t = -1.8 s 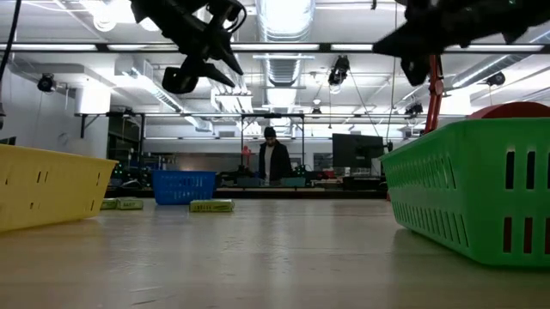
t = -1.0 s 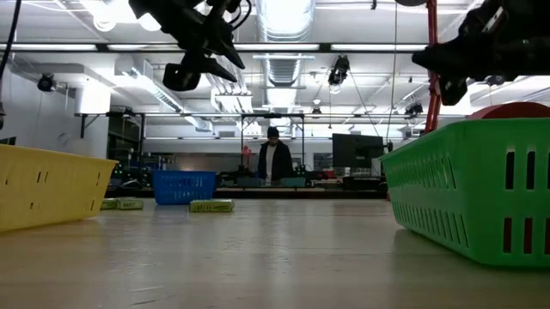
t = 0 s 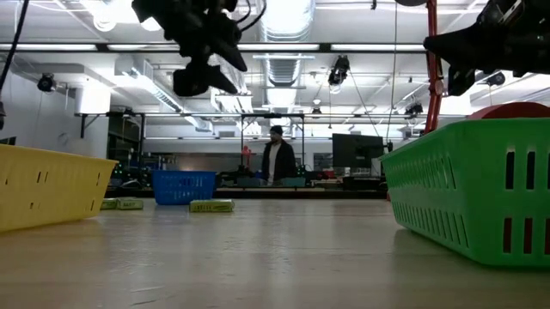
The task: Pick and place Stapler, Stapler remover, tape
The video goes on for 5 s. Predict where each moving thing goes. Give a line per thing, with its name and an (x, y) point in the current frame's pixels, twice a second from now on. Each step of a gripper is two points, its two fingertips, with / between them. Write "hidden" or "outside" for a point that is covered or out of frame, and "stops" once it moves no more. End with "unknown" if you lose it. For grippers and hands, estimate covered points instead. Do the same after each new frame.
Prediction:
small green staples box: (211, 206) (211, 206) (212, 206) (214, 206) (214, 205) (209, 194) (172, 150) (79, 129) hidden hidden hidden
robot's left gripper: (234, 91)/(244, 70) (220, 153)/(221, 142) (216, 197)/(215, 196) (220, 202)/(218, 201) (218, 210)/(216, 210) (218, 208)/(218, 208) (183, 153)/(181, 147) (87, 118)/(77, 105) (32, 159)/(13, 146) (35, 155)/(16, 141) (57, 142)/(28, 117)

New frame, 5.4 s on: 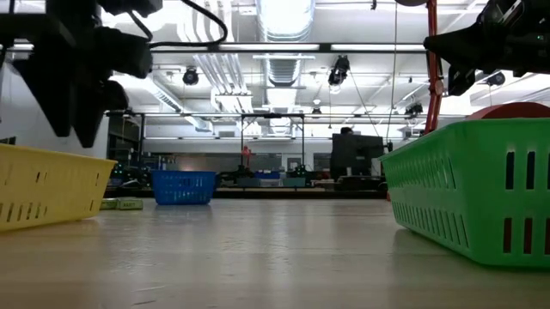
small green staples box: (104, 204) (104, 204) (104, 204) (104, 204) (104, 204) (104, 204) hidden (89, 114) (58, 124) (27, 135) hidden
robot's left gripper: (88, 142)/(67, 132) (103, 160)/(83, 157) (113, 175)/(86, 180) (109, 199)/(81, 208) (106, 202)/(84, 208) (102, 202)/(90, 206) (97, 181)/(86, 182) (112, 131)/(104, 124) (62, 107)/(39, 89) (36, 143)/(6, 126) (55, 142)/(6, 116)

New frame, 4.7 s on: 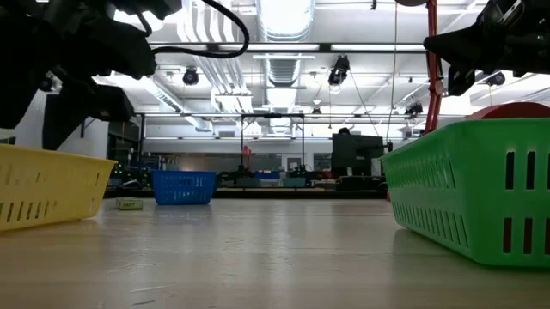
small green staples box: (129, 203) (129, 203) (129, 203) (129, 203) (129, 203) (127, 204) (127, 202) (125, 182) (64, 129) hidden hidden
robot's left gripper: (47, 145)/(7, 123) (87, 134)/(45, 118) (141, 151)/(110, 152) (146, 175)/(115, 180) (144, 193)/(114, 202) (139, 201)/(109, 208) (137, 202)/(122, 206) (136, 184)/(123, 186) (88, 116)/(73, 98) (31, 136)/(6, 114) (66, 135)/(34, 95)

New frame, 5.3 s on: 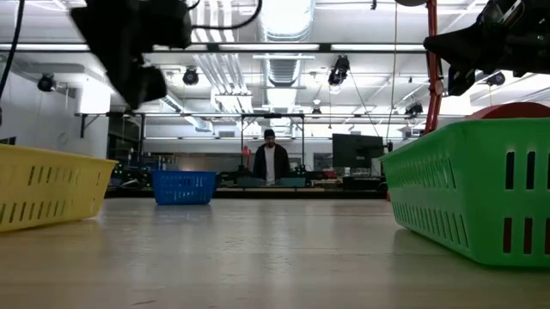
robot's left gripper: (134, 106)/(121, 81) (205, 41)/(205, 40) (146, 58)/(147, 56) (154, 80)/(154, 78) (144, 50)/(143, 47) (137, 75)/(135, 72) (137, 89)/(135, 87) stops
robot's right gripper: (425, 41)/(425, 42) (425, 41)/(425, 41) (425, 41)/(425, 42) (424, 60)/(424, 60) (421, 63)/(421, 63) stops

